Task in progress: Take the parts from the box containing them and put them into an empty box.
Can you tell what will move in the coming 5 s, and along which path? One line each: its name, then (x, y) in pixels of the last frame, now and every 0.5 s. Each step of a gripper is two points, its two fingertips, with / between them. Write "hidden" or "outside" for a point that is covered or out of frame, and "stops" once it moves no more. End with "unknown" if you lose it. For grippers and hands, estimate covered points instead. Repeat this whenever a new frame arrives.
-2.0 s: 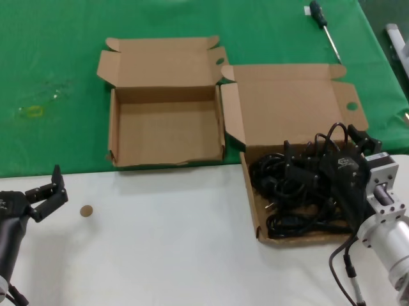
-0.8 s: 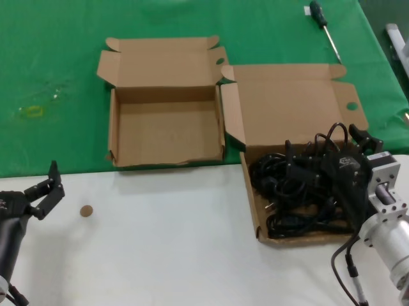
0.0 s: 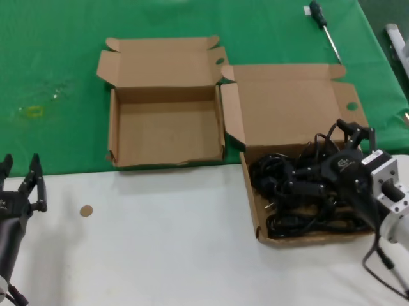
black bundled power cord: (305, 170) (305, 170) (305, 170) (305, 170) (306, 170) (306, 171) (307, 171) (312, 167) (305, 141) (266, 125) (207, 119)
robot's left gripper: (10, 161)/(38, 159) (19, 159)/(30, 158) stops
robot's right gripper: (286, 160)/(340, 124) (298, 176)/(329, 118) (315, 195)/(317, 131) (315, 194)/(304, 138) (312, 190)/(299, 146) (310, 187)/(301, 157) (312, 190)/(308, 175) (315, 176)/(313, 167) (308, 157)/(307, 147) (259, 130)/(259, 120) (200, 120)/(200, 110)

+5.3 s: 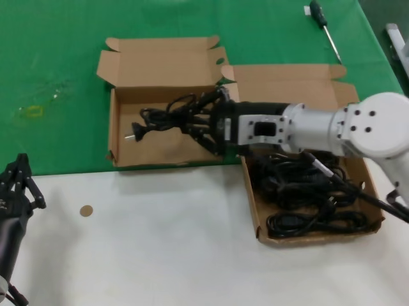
black bundled power cord: (173, 116) (162, 117) (166, 126) (169, 131) stops
robot's left gripper: (22, 158)/(27, 158) (22, 158)/(27, 158) (22, 158)/(27, 158) (22, 158)/(27, 158) (22, 158)/(27, 158) (21, 158)/(28, 158) (16, 159)/(33, 158) (3, 163)/(44, 160) outside/(53, 164) outside/(57, 166) outside/(58, 166)
robot's right gripper: (179, 124)/(179, 115) (168, 125)/(168, 116) (170, 120)/(170, 109) (172, 124)/(171, 105) (177, 133)/(177, 95) (180, 140)/(182, 82) (182, 142)/(198, 80) (193, 139)/(226, 84) (216, 138)/(262, 93) (248, 139)/(303, 108) (285, 144)/(345, 127)

